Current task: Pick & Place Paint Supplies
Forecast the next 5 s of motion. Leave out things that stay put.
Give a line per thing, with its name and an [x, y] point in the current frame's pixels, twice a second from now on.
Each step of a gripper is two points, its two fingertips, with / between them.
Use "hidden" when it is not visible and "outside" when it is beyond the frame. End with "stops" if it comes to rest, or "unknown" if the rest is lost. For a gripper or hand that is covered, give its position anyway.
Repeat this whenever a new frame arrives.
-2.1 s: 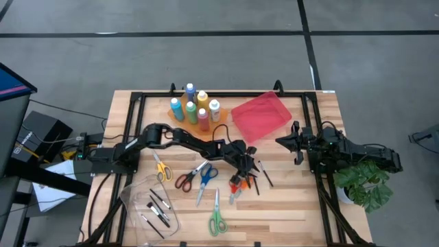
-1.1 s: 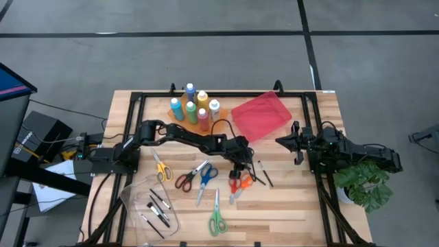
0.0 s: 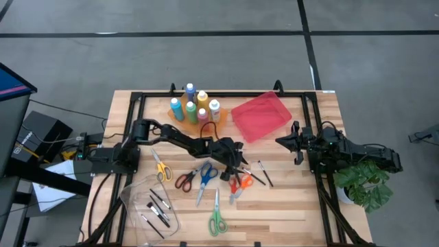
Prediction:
black-handled paintbrush: [254, 176] [254, 176] [255, 175] [254, 172] [230, 179] [188, 195] [162, 197] [159, 207] [155, 216] stops
robot's left gripper: [248, 165]/[244, 173] [244, 166]/[242, 172] [244, 168]/[243, 169] [244, 168]/[244, 168] [222, 167]/[222, 167] [173, 187]/[173, 187] [145, 197]/[145, 197] [138, 204]/[138, 204] [139, 215]/[139, 216] [140, 212]/[139, 213] [144, 215]/[142, 220]

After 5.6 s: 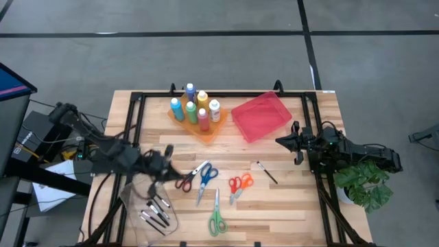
robot's left gripper: [185, 179]/[185, 179] [226, 150]/[226, 150] [252, 152]/[252, 152] [260, 151]/[260, 151] [262, 159]/[262, 159] [260, 168]/[260, 168] [261, 156]/[261, 156] [259, 159]/[259, 159] [257, 163]/[257, 163] [258, 165]/[258, 165] [261, 163]/[260, 171]

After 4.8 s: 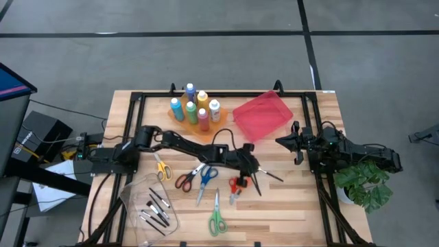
black-handled paintbrush: [270, 174] [270, 174] [270, 174] [270, 174] [270, 174] [270, 173] [271, 173] [258, 178] [215, 183] [175, 186] [166, 198]
robot's left gripper: [259, 165]/[259, 169] [261, 168]/[259, 177] [261, 164]/[259, 173] [259, 163]/[258, 171] [259, 165]/[257, 173] [257, 169]/[257, 170] [257, 171]/[257, 171] [251, 175]/[251, 175] [198, 176]/[198, 176] [161, 174]/[161, 174] [155, 185]/[155, 185]

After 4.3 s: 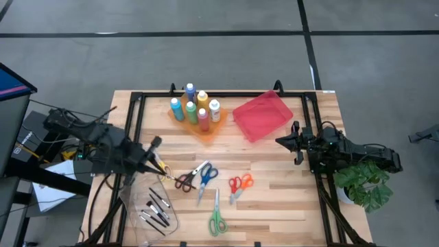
black-handled paintbrush: [179, 180] [169, 193] [161, 204] [148, 218] [154, 216] [160, 213] [167, 209] stops
robot's left gripper: [166, 174]/[166, 174] [157, 183]/[157, 183] [150, 190]/[150, 190] [139, 203]/[139, 203] [146, 205]/[146, 205] [152, 201]/[151, 202] [159, 198]/[154, 202] [178, 151]/[178, 156] [189, 149]/[189, 151] [179, 148]/[179, 150] [186, 144]/[186, 144]

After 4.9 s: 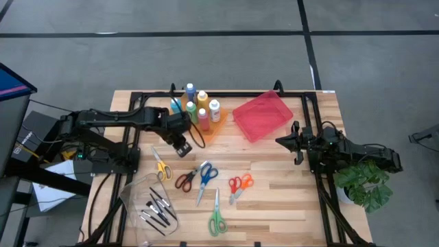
yellow-handled scissors: [162, 167] [162, 167] [162, 167] [162, 167] [162, 167] [162, 167] [164, 167] [168, 165] [170, 159] [178, 154] [191, 150]
robot's left gripper: [184, 145]/[184, 145] [176, 147]/[177, 148] [170, 153]/[170, 153] [172, 156]/[179, 158] [171, 167]/[182, 167] [170, 173]/[179, 172] [173, 174]/[179, 174] [177, 173]/[180, 172] [180, 169]/[181, 169] [184, 159]/[185, 159] [202, 164]/[202, 164]

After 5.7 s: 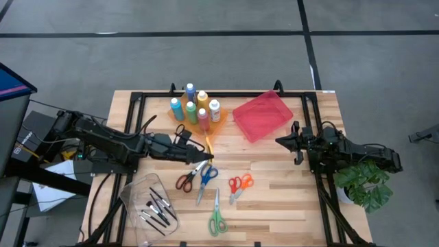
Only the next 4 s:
yellow-handled scissors: [209, 145] [211, 126] [217, 105] [231, 89] [244, 89] [247, 94] [250, 99] [254, 97] [266, 95]
robot's left gripper: [213, 156]/[213, 156] [216, 141]/[216, 141] [220, 118]/[220, 118] [235, 105]/[235, 105] [249, 105]/[249, 105] [250, 112]/[250, 112] [248, 120]/[249, 120] [252, 115]/[252, 116] [262, 111]/[262, 111]

